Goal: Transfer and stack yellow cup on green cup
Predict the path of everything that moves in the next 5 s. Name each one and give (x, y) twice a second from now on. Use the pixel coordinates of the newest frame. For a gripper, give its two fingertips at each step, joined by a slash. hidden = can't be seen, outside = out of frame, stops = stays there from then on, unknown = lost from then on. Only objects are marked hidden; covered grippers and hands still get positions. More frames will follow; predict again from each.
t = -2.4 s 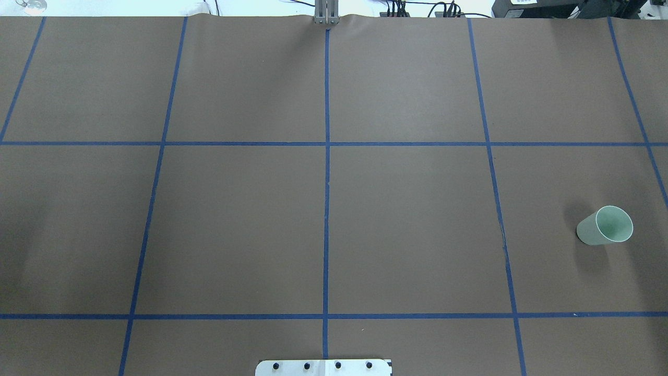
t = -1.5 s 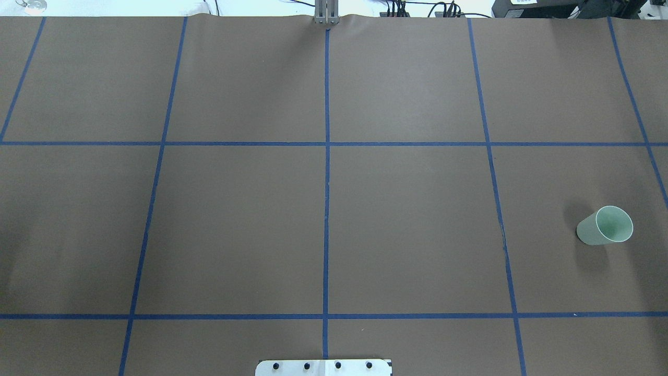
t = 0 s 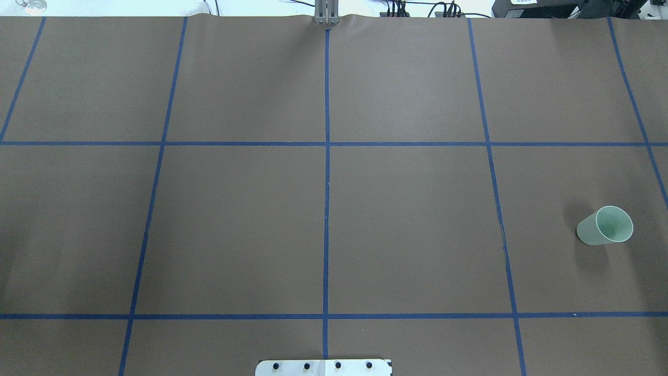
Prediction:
yellow cup: hidden hidden hidden hidden hidden hidden hidden hidden hidden (85, 115) (173, 125)
robot's left gripper: outside outside outside outside outside outside outside outside (18, 97)/(38, 119) (146, 118)/(151, 145) (236, 127)/(238, 155)
robot's right gripper: outside outside outside outside outside outside outside outside outside outside (588, 100)/(617, 96)

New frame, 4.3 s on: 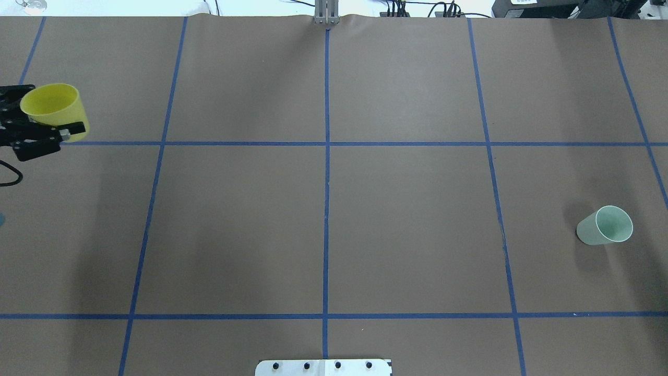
yellow cup: (56, 112) (144, 122) (232, 131) (271, 147) (283, 157) (285, 162) (285, 165) stops
robot's left gripper: (103, 108)/(111, 134) (211, 125)/(213, 153) (262, 127)/(264, 158) (287, 141)/(291, 173) (296, 152)/(300, 184) (297, 155)/(301, 187) (297, 158)/(301, 190) (297, 160)/(301, 192) (297, 161)/(301, 192) (296, 162)/(300, 194) (294, 159)/(299, 198)
robot's right gripper: outside (633, 108)/(660, 101) (480, 108)/(514, 109) (373, 139)/(416, 143) (316, 156)/(362, 162) (299, 153)/(346, 159) (298, 150)/(344, 157) (292, 160)/(338, 166) (288, 166)/(330, 170) (290, 170)/(322, 172) (304, 171)/(307, 172)

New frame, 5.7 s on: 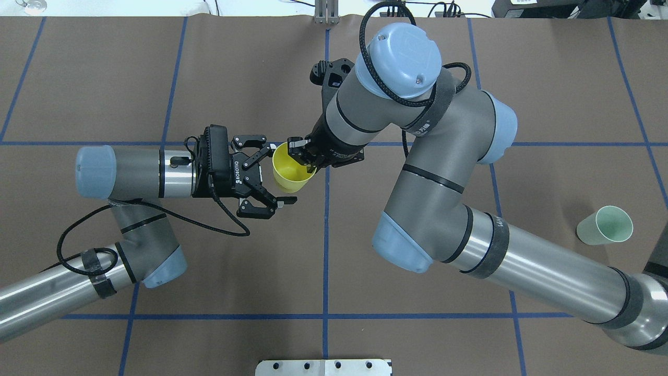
yellow cup: (293, 168) (371, 109) (434, 82) (487, 71) (553, 67) (593, 83) (616, 101) (639, 135) (642, 173) (639, 202) (637, 213)
robot's left gripper: (291, 161)/(296, 203) (287, 149)/(296, 190) (264, 131)/(279, 168) (220, 110)/(240, 142) (148, 91)/(174, 119) (36, 78)/(65, 102) outside outside outside stops
robot's right gripper: (324, 158)/(325, 158) (389, 109)/(390, 109) (462, 80)/(463, 80) (523, 63)/(524, 63) (577, 64)/(579, 64) (610, 81)/(611, 81) (633, 98)/(634, 98) (658, 133)/(660, 133) outside (654, 202)/(655, 202) (656, 212)/(657, 211)

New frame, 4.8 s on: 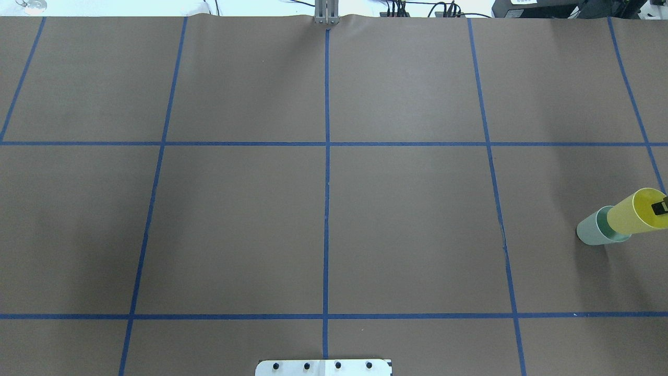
yellow cup: (639, 212) (636, 215) (629, 218) (622, 220) (614, 223) stops
robot's right gripper: (656, 209)/(657, 209) (652, 213)/(653, 213) (651, 213)/(652, 212) (640, 213)/(652, 210) (636, 204)/outside outside outside outside stops

